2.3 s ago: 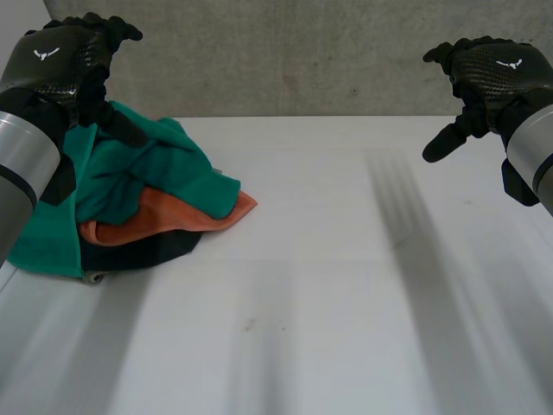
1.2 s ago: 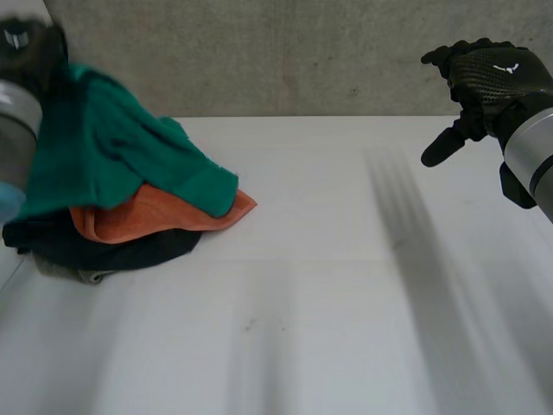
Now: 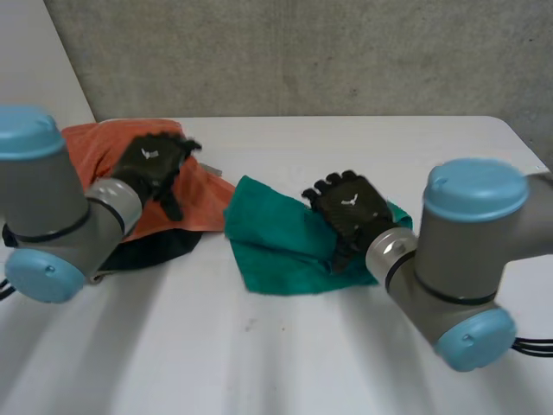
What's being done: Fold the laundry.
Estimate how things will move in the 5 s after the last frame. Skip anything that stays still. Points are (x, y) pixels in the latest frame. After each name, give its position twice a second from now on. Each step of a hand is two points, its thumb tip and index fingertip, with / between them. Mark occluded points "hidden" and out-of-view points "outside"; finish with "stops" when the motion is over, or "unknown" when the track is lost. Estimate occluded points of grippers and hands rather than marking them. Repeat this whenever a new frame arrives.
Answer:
green towel: (313, 240) (313, 239) (313, 240) (313, 240) (313, 240) (313, 240) (313, 241) (318, 207) (308, 188) (285, 237) (287, 234)
orange towel: (138, 182) (128, 176) (59, 154) (62, 159) (55, 152) (54, 152) (59, 159) stops
dark navy towel: (104, 220) (100, 220) (50, 203) (57, 207) (51, 203) (54, 205) (64, 211) stops
grey towel: (123, 216) (123, 216) (125, 204) (125, 204) (100, 209) (98, 211) (118, 209) stops
left robot hand: (178, 217)/(200, 147) (168, 212)/(178, 182) (66, 188)/(73, 166) (164, 206)/(177, 140) (131, 193)/(139, 152) (144, 198)/(156, 152) (222, 227)/(243, 169) (238, 189)/(255, 159) (188, 135)/(199, 113) (173, 183)/(182, 166) (174, 186)/(183, 169)
right robot hand: (337, 269)/(305, 195) (339, 271)/(314, 232) (340, 266)/(315, 227) (347, 261)/(314, 188) (349, 256)/(316, 184) (377, 248)/(345, 174) (412, 242)/(388, 186) (433, 181)/(416, 154) (446, 147)/(421, 103) (410, 256)/(383, 199) (441, 245)/(423, 213)

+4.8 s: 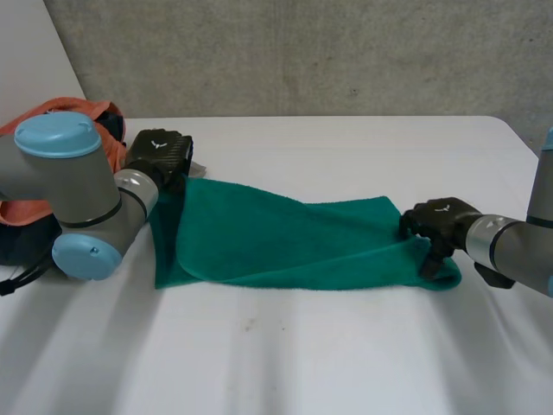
green towel: (285, 239) (289, 227) (367, 278) (354, 30) (324, 185) (316, 222) (322, 224) (333, 228) (356, 209) (387, 176) (393, 149)
left robot hand: (178, 188)/(188, 171) (168, 183)/(177, 166) (185, 233)/(200, 225) (162, 22)/(168, 4) (196, 188)/(212, 152) (210, 272)/(230, 225) (197, 286)/(217, 249) (175, 258)/(190, 234) (177, 228)/(191, 193) (195, 195)/(209, 135) (251, 193)/(267, 121)
right robot hand: (427, 275)/(404, 233) (462, 199)/(451, 182) (527, 216)/(510, 201) outside (488, 182)/(474, 148) (470, 230)/(455, 193) (490, 236)/(471, 203) (524, 240)/(499, 215) (521, 198)/(495, 173) (493, 124)/(471, 93) (470, 52)/(446, 25)

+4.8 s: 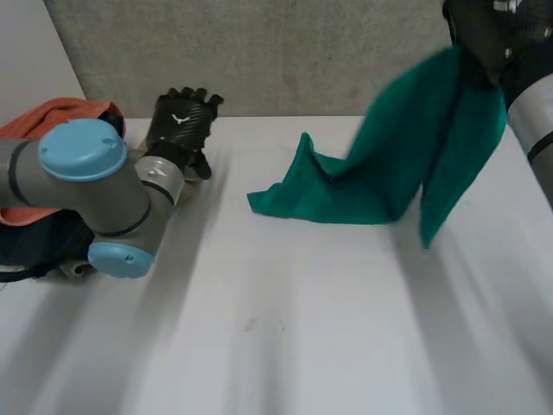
green towel: (406, 156) (378, 142) (357, 150) (308, 211) (281, 219) (273, 218) (283, 189) (324, 192) (326, 203) (328, 214) (325, 216)
left robot hand: (206, 176)/(219, 100) (275, 191)/(291, 131) (191, 118)/(198, 91) (193, 139)/(204, 112) (187, 154)/(202, 127) (177, 157)/(192, 126) (167, 134)/(182, 99) (199, 152)/(212, 118) (194, 201)/(217, 147) (189, 250)/(222, 176) (177, 239)/(204, 191)
right robot hand: (477, 80)/(456, 45) (476, 35)/(452, 12) (523, 86)/(510, 54) (493, 138)/(476, 97) (424, 255)/(414, 203) (384, 280)/(377, 252) (445, 183)/(433, 157) (469, 156)/(455, 127) (470, 191)/(455, 157) (472, 227)/(455, 187) (480, 241)/(460, 190)

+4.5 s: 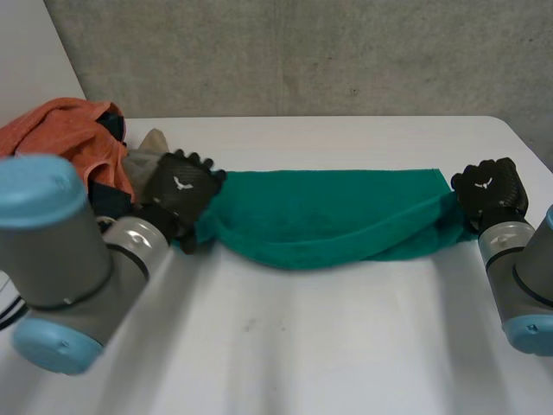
green towel: (328, 214) (325, 216) (321, 218) (320, 219) (320, 219) (321, 217) (343, 226) (354, 230) (345, 194) (352, 132) (325, 119)
left robot hand: (189, 250)/(222, 176) (177, 239)/(204, 191) (165, 228)/(185, 206) (159, 232)/(175, 220) (158, 250)/(174, 219) (144, 224)/(158, 204) (173, 252)/(192, 213) (188, 248)/(204, 212) (108, 154)/(120, 124) (119, 45)/(128, 23) (150, 102)/(157, 78)
right robot hand: (472, 227)/(455, 187) (480, 241)/(460, 190) (489, 255)/(465, 193) (490, 237)/(467, 179) (468, 241)/(448, 201) (486, 213)/(474, 191) (516, 227)/(499, 209) (528, 239)/(509, 221) outside outside (480, 140)/(470, 111)

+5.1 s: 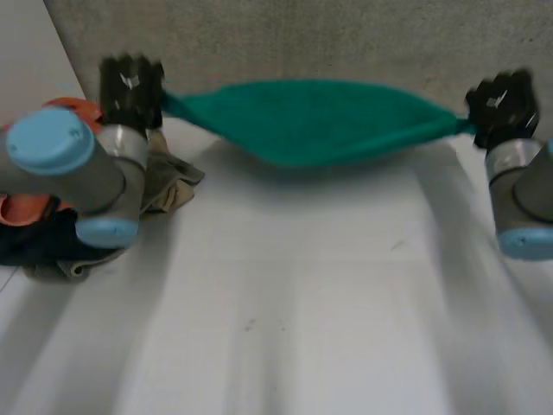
green towel: (318, 119) (336, 194) (354, 268) (356, 268) (359, 268) (376, 269) (355, 268) (335, 272) (308, 274) (278, 276) (280, 280)
left robot hand: (156, 121)/(162, 97) (165, 177)/(177, 152) (174, 233)/(192, 207) (198, 235)/(222, 179) (192, 251)/(221, 191) (182, 245)/(212, 174) (179, 237)/(208, 158) (202, 237)/(231, 156) (221, 235)/(248, 150) (239, 233)/(261, 142) (237, 299)/(259, 221)
right robot hand: (480, 140)/(470, 111) (499, 191)/(483, 162) (517, 242)/(496, 214) (518, 239)/(503, 195) (548, 278)/(530, 254) outside (395, 248)/(358, 199) (423, 293)/(395, 248) (397, 294)/(374, 235) (337, 266)/(314, 179) (324, 308)/(308, 235)

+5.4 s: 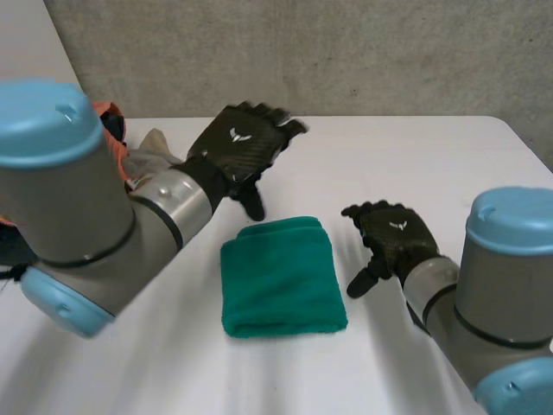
green towel: (283, 279) (317, 245) (351, 211) (501, 171) (510, 176) (516, 178) stops
orange towel: (59, 159) (59, 159) (59, 159) (59, 159) (59, 159) (61, 156) (137, 131) (263, 191) (300, 245) (292, 242) (298, 143)
dark navy towel: (64, 211) (64, 211) (64, 211) (64, 211) (64, 211) (64, 210) (64, 204) (64, 197) stops
left robot hand: (258, 217)/(304, 129) (280, 224)/(337, 133) (302, 231)/(369, 136) (308, 227)/(378, 127) (251, 172)/(293, 73) (156, 150)/(174, 79) (130, 125)/(141, 96) (259, 185)/(285, 129) (243, 220)/(280, 158) (247, 235)/(275, 202) (235, 149)/(257, 111)
right robot hand: (352, 293)/(343, 213) (364, 254)/(360, 194) (376, 214)/(378, 176) (537, 177)/(531, 145) (507, 172)/(502, 113) (461, 216)/(442, 141) (426, 278)/(386, 204) (452, 250)/(425, 170) (411, 267)/(388, 180) (359, 285)/(352, 233) (399, 126)/(389, 88)

